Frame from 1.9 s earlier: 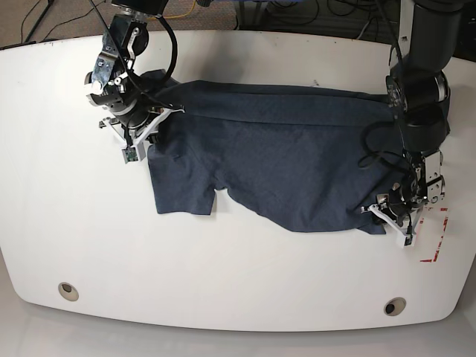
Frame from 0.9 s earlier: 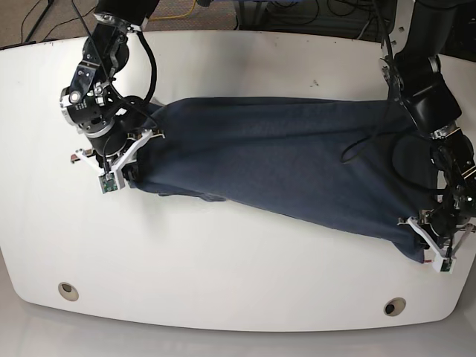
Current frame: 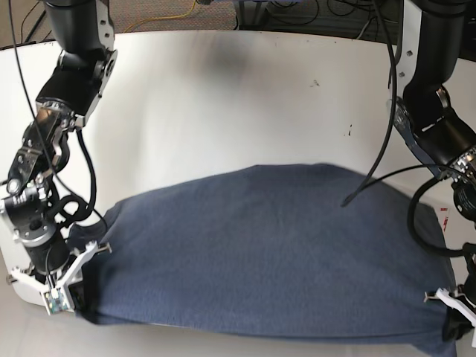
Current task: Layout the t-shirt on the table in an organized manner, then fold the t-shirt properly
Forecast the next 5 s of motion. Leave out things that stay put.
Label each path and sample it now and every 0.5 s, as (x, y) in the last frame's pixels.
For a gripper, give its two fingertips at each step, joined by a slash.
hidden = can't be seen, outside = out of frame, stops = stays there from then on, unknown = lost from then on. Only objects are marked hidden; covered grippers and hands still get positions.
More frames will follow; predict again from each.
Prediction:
navy t-shirt: (271, 257) (253, 327) (260, 350) (275, 305) (260, 219) (268, 170) (269, 162) (269, 160) (269, 157) stops
robot's left gripper: (453, 344)/(451, 344) outside outside outside (439, 223)/(437, 223) (436, 154)/(434, 153) (434, 131)/(432, 130) (433, 124)/(431, 124) (448, 130)/(420, 124) (474, 154)/(445, 148) (453, 144)/(427, 139)
robot's right gripper: (79, 310)/(77, 311) outside outside (47, 312)/(45, 312) (103, 169)/(102, 170) (120, 121)/(119, 121) (122, 110)/(121, 111) (124, 108)/(122, 109) (138, 102)/(102, 115) (137, 105)/(98, 119) (150, 120)/(118, 129)

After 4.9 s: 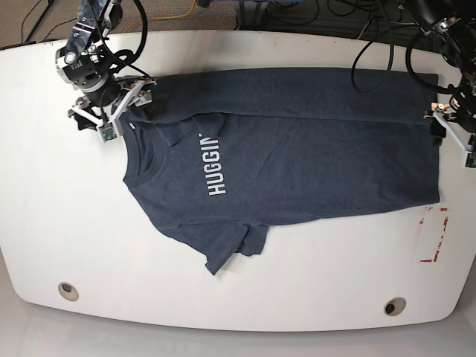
navy t-shirt: (269, 153) (269, 153) (268, 153) (266, 152) (259, 148) (253, 140) stops
robot's left gripper: (462, 151)/(434, 145) (437, 131)/(418, 127) (428, 118)/(409, 114) (426, 121)/(407, 117) (429, 122)/(410, 118) (431, 118)/(412, 114) (435, 127)/(416, 122) (442, 154)/(422, 149) (452, 188)/(431, 184) (453, 205)/(433, 205) (448, 215)/(428, 215)
robot's right gripper: (148, 121)/(114, 131) (147, 117)/(117, 125) (140, 102)/(111, 108) (132, 104)/(115, 107) (126, 89)/(119, 90) (124, 70)/(117, 72) (129, 76)/(97, 84) (126, 99)/(92, 107) (119, 136)/(84, 144) (120, 181)/(88, 183) (130, 209)/(102, 208)

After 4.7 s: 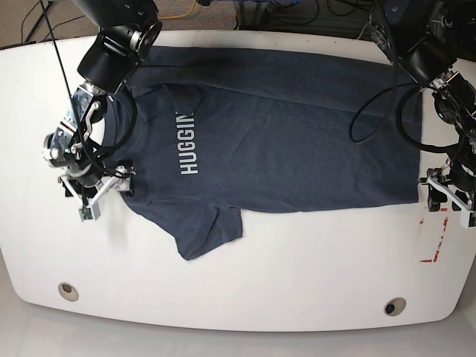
robot's left gripper: (454, 212)/(434, 213) (446, 215)/(426, 215) (447, 210)/(427, 210) (446, 208)/(426, 208) (435, 208)/(417, 209) (441, 200)/(424, 205) (438, 194)/(415, 200) (424, 200)/(401, 204) (404, 205)/(394, 205) (396, 207)/(395, 207) (409, 223)/(407, 223)
robot's right gripper: (127, 194)/(97, 195) (137, 209)/(110, 207) (148, 207)/(122, 204) (159, 210)/(138, 207) (152, 205)/(148, 205) (152, 205)/(148, 204) (151, 204)/(147, 204) (151, 204)/(147, 204) (152, 204)/(147, 204) (152, 205)/(147, 204) (141, 211)/(140, 211)

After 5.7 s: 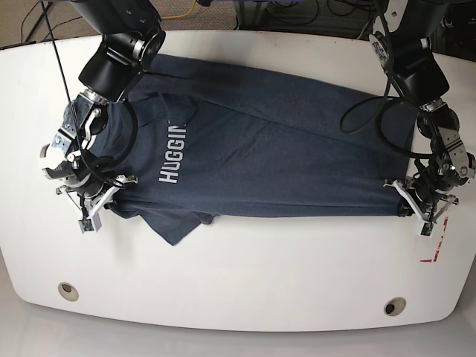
navy t-shirt: (244, 146) (240, 131) (241, 120) (244, 118) (244, 118) (244, 118) (244, 118) (244, 117) stops
robot's left gripper: (404, 215)/(403, 215) (400, 193)/(399, 193) (400, 176)/(399, 176) (408, 173)/(403, 172) (421, 186)/(402, 180) (431, 201)/(411, 194) (433, 203)/(412, 196) (439, 201)/(418, 195) (438, 201)/(417, 195) (435, 198)/(415, 192) (434, 196)/(414, 190)
robot's right gripper: (110, 203)/(108, 203) (98, 168)/(96, 168) (107, 133)/(105, 133) (121, 114)/(93, 119) (131, 147)/(93, 152) (160, 173)/(128, 174) (190, 172)/(159, 176) (202, 168)/(181, 173) (189, 175)/(187, 176) (189, 165)/(188, 166) (205, 128)/(204, 129)

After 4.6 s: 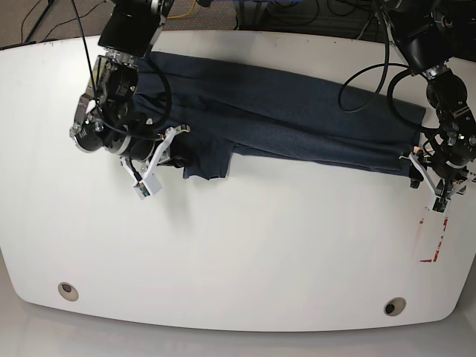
navy t-shirt: (245, 116) (248, 115) (250, 114) (253, 113) (254, 118) (256, 123) (256, 129) (252, 141) (248, 145) stops
robot's left gripper: (435, 197)/(414, 190) (434, 196)/(414, 190) (434, 196)/(414, 190) (436, 193)/(415, 187) (423, 165)/(402, 157) (406, 135)/(394, 131) (394, 148)/(383, 144) (395, 154)/(383, 150) (407, 155)/(395, 151) (443, 177)/(419, 174) (428, 166)/(408, 168)
robot's right gripper: (189, 161)/(188, 162) (206, 119)/(205, 120) (216, 93)/(200, 109) (203, 96)/(184, 117) (164, 105)/(160, 108) (148, 105)/(142, 108) (152, 129)/(147, 131) (143, 141)/(138, 143) (134, 147)/(129, 150) stops

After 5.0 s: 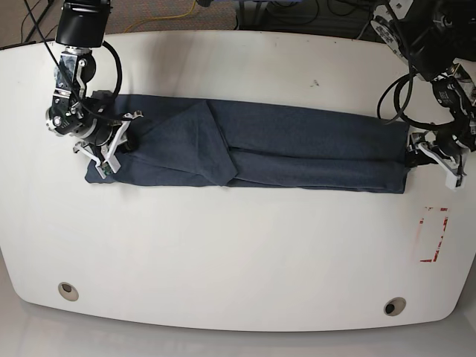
navy t-shirt: (246, 145) (246, 145) (246, 145) (247, 145) (246, 145) (236, 147) (220, 146) (211, 145) stops
robot's left gripper: (428, 166)/(408, 168) (415, 165)/(397, 169) (404, 170)/(386, 174) (381, 170)/(379, 170) (387, 176)/(385, 175) (340, 182)/(338, 180) (290, 188)/(288, 185) (272, 182)/(269, 179) (274, 184)/(268, 176) (263, 191)/(247, 173) (278, 209)/(260, 193)

